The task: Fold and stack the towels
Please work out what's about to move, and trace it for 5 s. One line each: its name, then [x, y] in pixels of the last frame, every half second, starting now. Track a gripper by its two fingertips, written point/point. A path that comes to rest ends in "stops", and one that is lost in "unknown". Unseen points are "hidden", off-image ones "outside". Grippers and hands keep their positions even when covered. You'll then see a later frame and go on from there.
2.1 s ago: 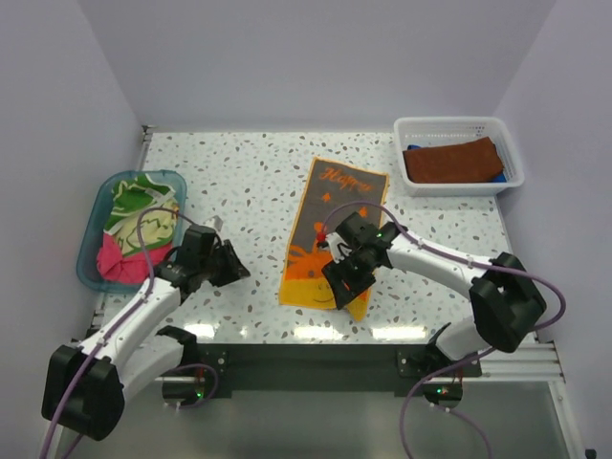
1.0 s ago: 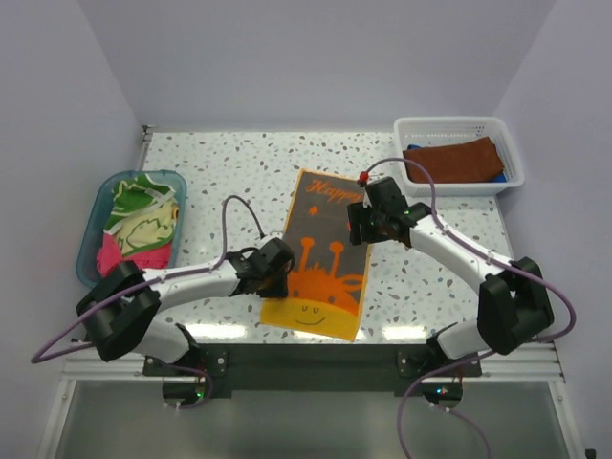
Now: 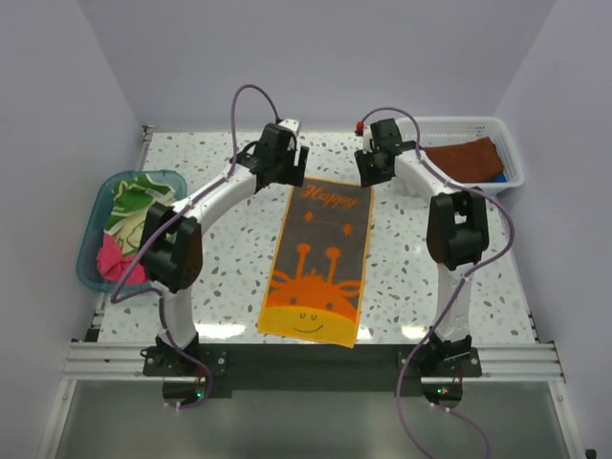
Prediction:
orange and grey giraffe towel: [320, 260] [320, 260] [320, 260] [320, 259] [320, 260] [319, 260] [317, 262] [317, 258] [318, 250] [324, 232] [325, 233]
robot's left gripper: [274, 173]/[300, 178] [279, 167]/[300, 176] [283, 171]/[302, 179] [284, 172]/[298, 176] [288, 172]/[299, 175] [287, 179]/[295, 181] [274, 183]/[287, 184] [283, 186]/[283, 186] [278, 182]/[278, 182] [273, 151]/[273, 151] [274, 155]/[274, 155]
robot's right gripper: [362, 185]/[371, 183] [365, 188]/[373, 186] [366, 186]/[368, 186] [365, 187]/[365, 187] [362, 187]/[362, 187] [354, 190]/[354, 190] [352, 190]/[352, 190] [353, 195]/[353, 195] [351, 171]/[351, 171] [351, 144]/[351, 144] [356, 157]/[356, 157]

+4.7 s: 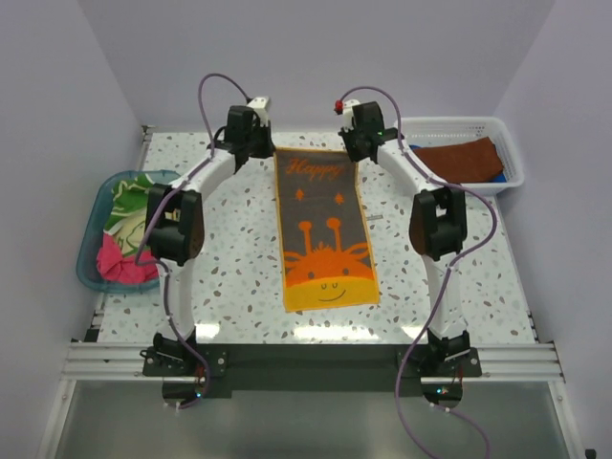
orange and grey giraffe towel: [324, 229] [326, 237] [328, 253] [329, 261] [329, 263] [327, 263] [320, 250] stops
robot's left gripper: [274, 148]/[274, 148] [275, 171]/[275, 171] [282, 209]/[282, 209] [279, 234]/[279, 234] [281, 250]/[281, 250] [279, 276]/[279, 276] [273, 256]/[273, 256] [275, 239]/[275, 239] [275, 232]/[275, 232] [275, 239]/[275, 239] [274, 239]/[274, 239]
robot's right gripper: [353, 154]/[353, 154] [361, 163]/[361, 163] [371, 211]/[371, 211] [371, 240]/[371, 240] [374, 249]/[374, 249] [368, 273]/[368, 273] [358, 264]/[358, 264] [363, 243]/[363, 243] [367, 237]/[367, 237] [367, 248]/[367, 248] [365, 247]/[365, 247]

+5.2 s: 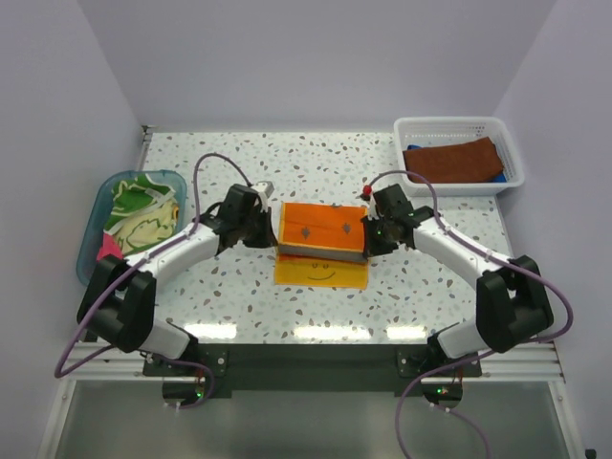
robot's left gripper: [275, 242]/[275, 242] [271, 260]/[273, 260] [256, 267]/[279, 268] [263, 268]/[279, 267] [267, 274]/[283, 272] [270, 273]/[287, 272] [273, 272]/[288, 272] [278, 271]/[283, 271] [279, 262]/[280, 262] [274, 271]/[274, 271] [274, 278]/[276, 278]
robot's right gripper: [365, 254]/[365, 254] [361, 266]/[367, 265] [351, 285]/[360, 283] [355, 270]/[364, 269] [355, 276]/[364, 277] [358, 278]/[362, 279] [360, 278]/[360, 278] [359, 277]/[359, 277] [356, 267]/[356, 267] [356, 280]/[356, 280] [356, 286]/[357, 286]

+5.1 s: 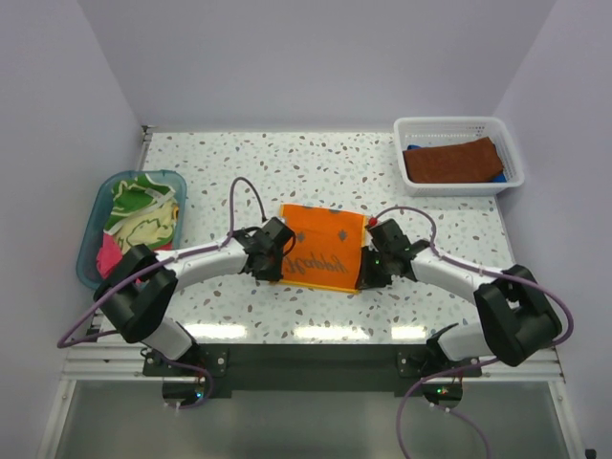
robot's left gripper: [272, 278]/[277, 278] [255, 275]/[277, 277] [261, 273]/[275, 273] [256, 270]/[269, 271] [254, 267]/[270, 268] [270, 266]/[284, 267] [272, 268]/[282, 269] [272, 271]/[281, 272] [265, 267]/[270, 267] [261, 263]/[274, 264] [273, 274]/[281, 275]

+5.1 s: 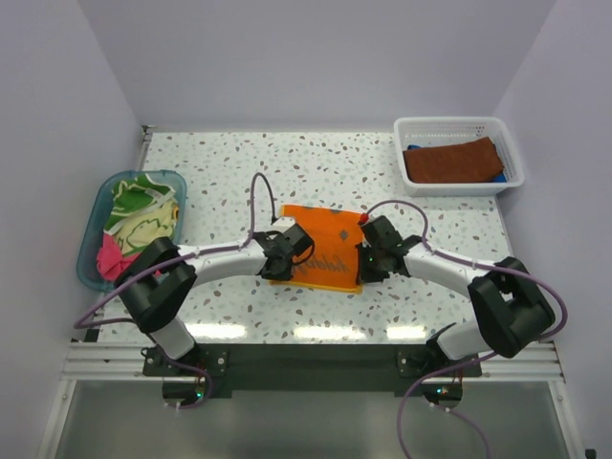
orange and grey giraffe towel: [318, 249] [317, 257] stops
robot's left gripper: [274, 275]/[281, 275] [270, 293]/[282, 293] [266, 245]/[284, 243] [274, 228]/[283, 228] [268, 230]/[278, 230] [259, 200]/[283, 213] [274, 206]/[286, 220] [277, 208]/[286, 221] [278, 214]/[285, 225] [278, 219]/[282, 225] [278, 222]/[278, 222]
robot's right gripper: [358, 281]/[358, 281] [357, 283]/[357, 283] [349, 239]/[353, 239] [344, 219]/[345, 219] [351, 222]/[352, 222] [354, 207]/[364, 201] [355, 222]/[361, 215] [352, 222]/[356, 216] [354, 222]/[354, 222] stops

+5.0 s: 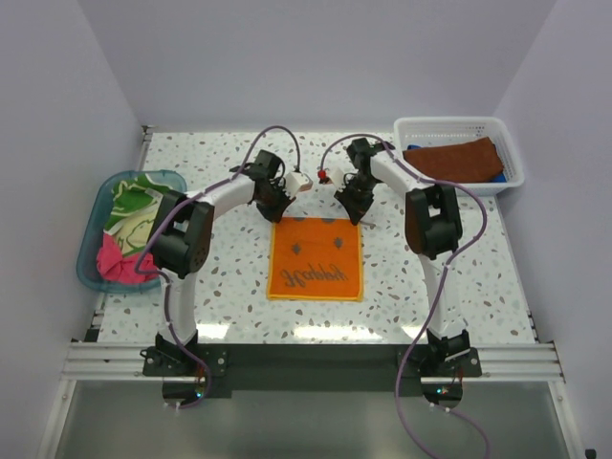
orange and grey giraffe towel: [316, 259] [315, 258] [316, 254] [316, 262] [318, 270] [318, 272] [318, 275] stops
robot's left gripper: [278, 222]/[278, 222] [276, 219]/[276, 219] [271, 220]/[271, 220] [275, 253]/[275, 253] [275, 263]/[275, 263] [274, 269]/[274, 269] [275, 285]/[275, 285] [274, 285]/[278, 286] [268, 272]/[286, 277] [286, 284]/[294, 286] [276, 296]/[285, 297]
robot's right gripper: [354, 224]/[354, 224] [352, 217]/[352, 217] [352, 213]/[352, 213] [357, 237]/[357, 237] [361, 256]/[361, 256] [361, 269]/[361, 269] [360, 279]/[361, 279] [359, 284]/[363, 283] [354, 274]/[361, 272] [351, 283]/[354, 283] [357, 287]/[360, 286]

